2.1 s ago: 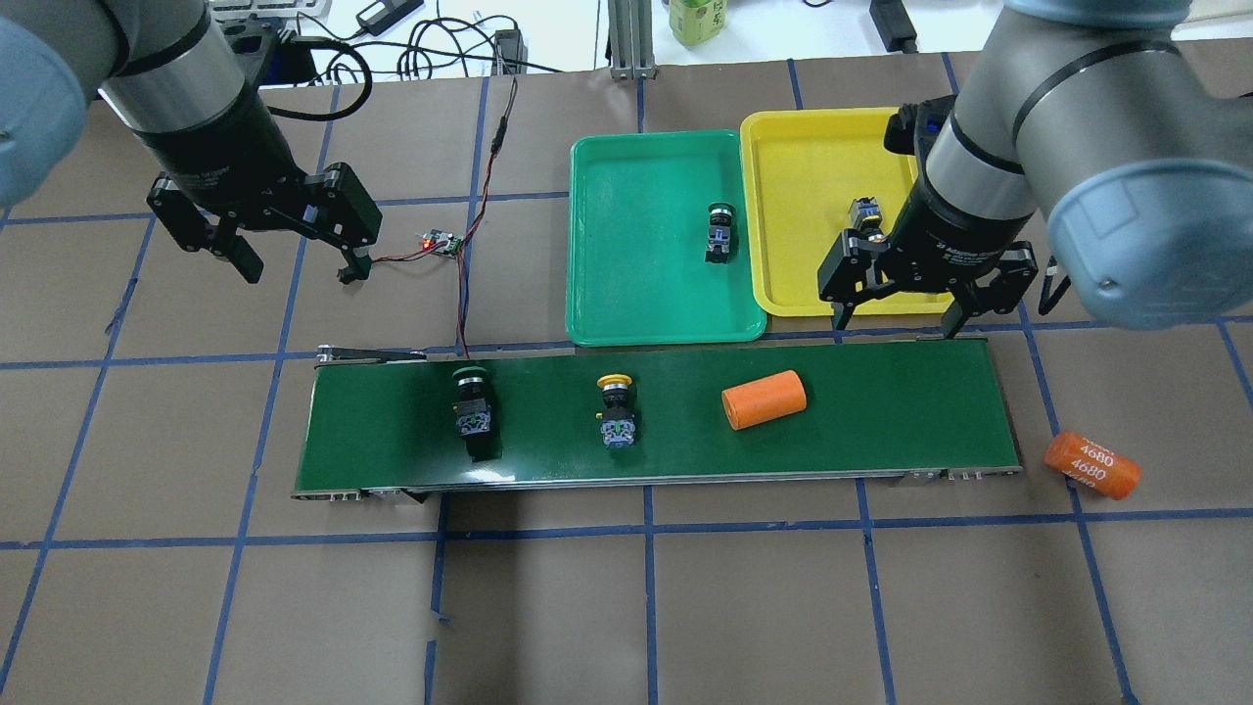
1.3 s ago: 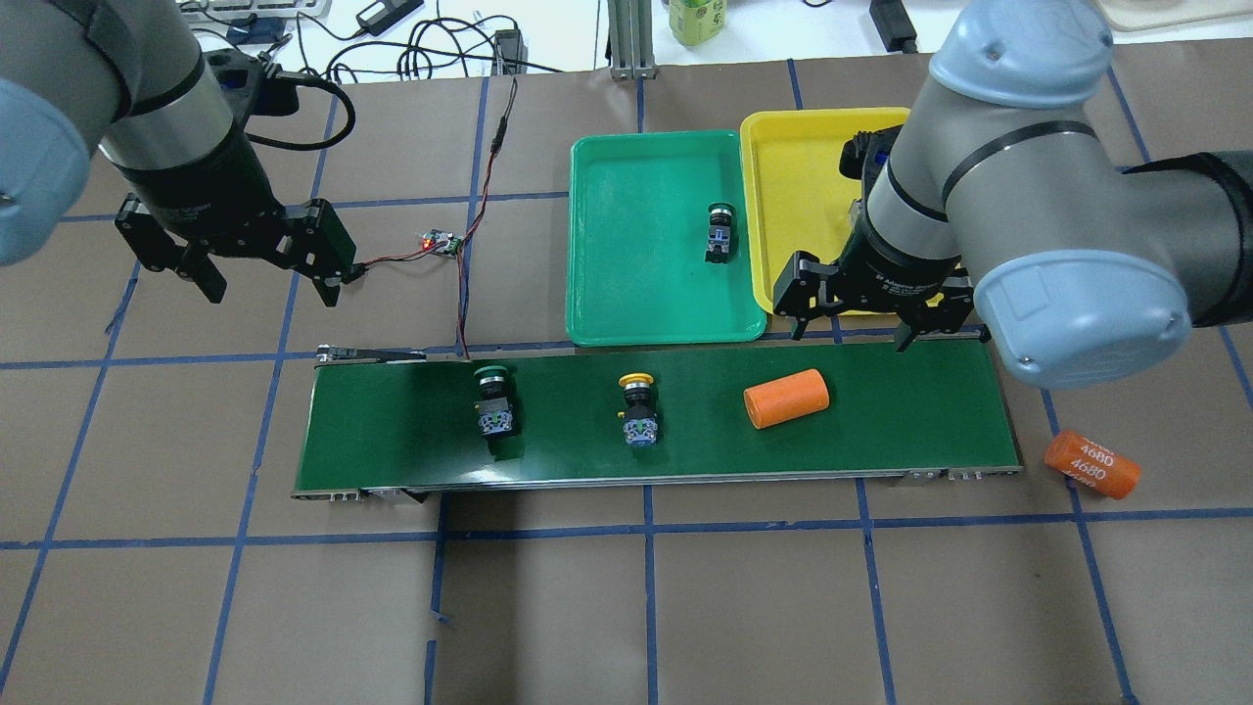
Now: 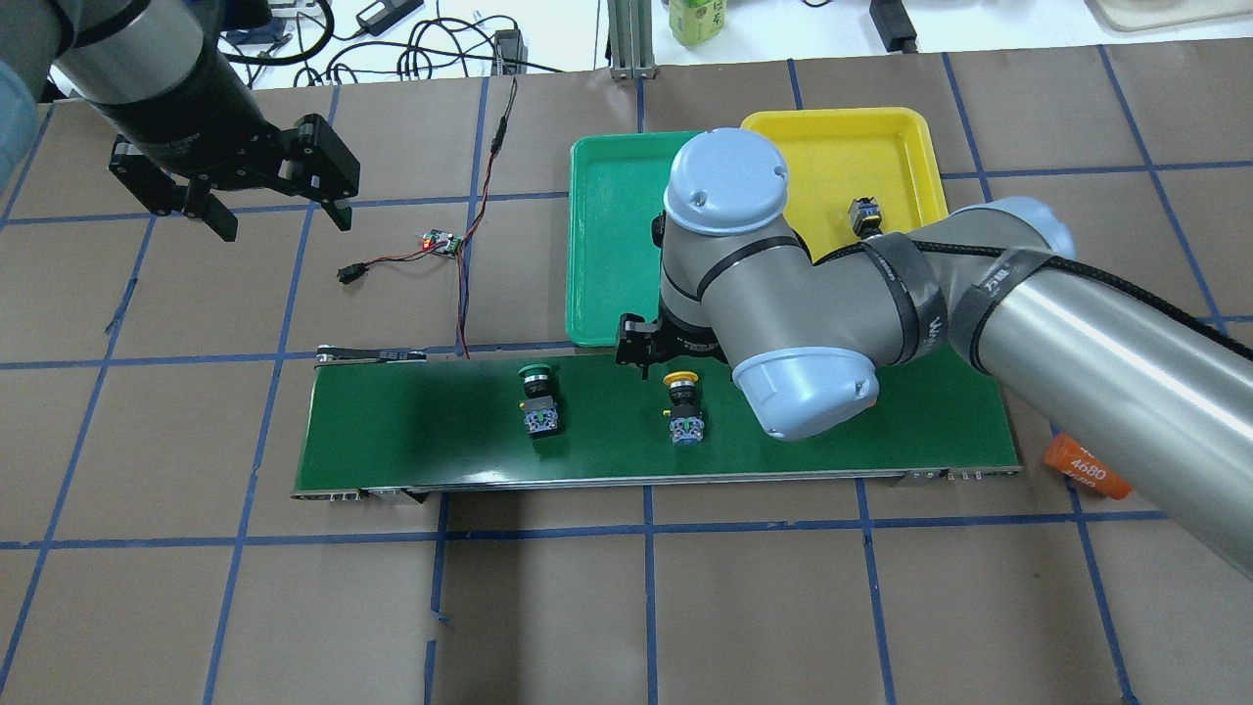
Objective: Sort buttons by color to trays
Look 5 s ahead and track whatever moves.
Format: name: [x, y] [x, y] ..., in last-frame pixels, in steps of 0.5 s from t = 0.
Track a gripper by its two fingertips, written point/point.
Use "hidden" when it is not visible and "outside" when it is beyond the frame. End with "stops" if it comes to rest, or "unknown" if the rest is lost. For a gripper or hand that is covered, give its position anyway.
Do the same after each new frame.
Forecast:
yellow-capped push button: [683, 407] [703, 407] [715, 372] [727, 332] [817, 215] [825, 220] [824, 229] [824, 229] hidden hidden hidden
green-capped push button: [538, 401] [558, 400] [573, 399] [588, 398] [606, 398] [622, 396] [638, 396] [649, 396] [671, 394] [688, 394] [704, 394]
plain orange cylinder: hidden [856, 396] [869, 395] [884, 394] [903, 392] [919, 392] [935, 390] [947, 390] [970, 390] [989, 388] [1014, 377]
robot's right gripper: [651, 377]/[731, 379] [666, 413]/[740, 412] [689, 422]/[723, 422] [716, 341]/[751, 340] [814, 223]/[848, 218] [809, 217]/[858, 209] [820, 212]/[898, 200] [843, 261]/[940, 255] [772, 327]/[863, 333] [713, 346]/[798, 358] [704, 360]/[787, 371]

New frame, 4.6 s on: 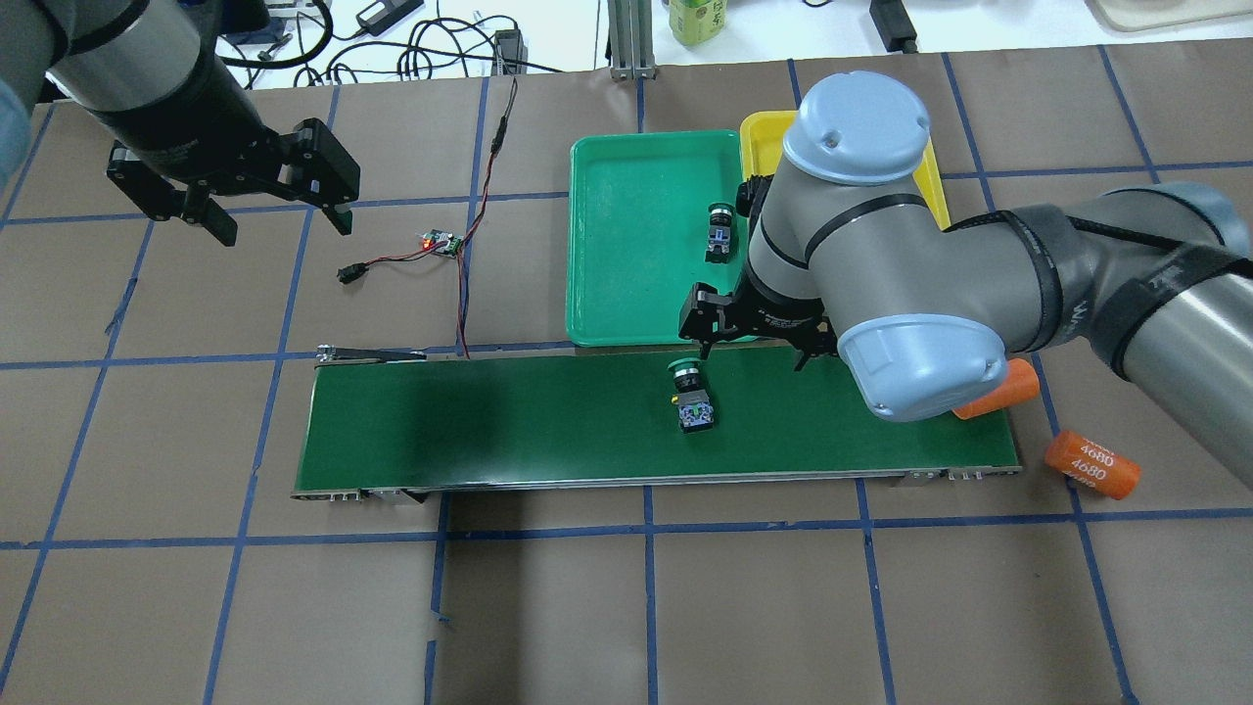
green-capped push button: [691, 394] [707, 394] [723, 394] [739, 394] [746, 387] [744, 336] [713, 259] [691, 204] stops
plain orange cylinder: [993, 388] [1021, 374] [1047, 360] stops
robot's right gripper: [709, 350]/[793, 361] [704, 362]/[787, 373] [705, 375]/[785, 385] [706, 395]/[782, 404] [727, 408]/[764, 412] [717, 303]/[752, 308] [692, 185]/[723, 188] [675, 179]/[725, 184] [700, 174]/[777, 180] [781, 216]/[877, 223] [864, 263]/[971, 277]

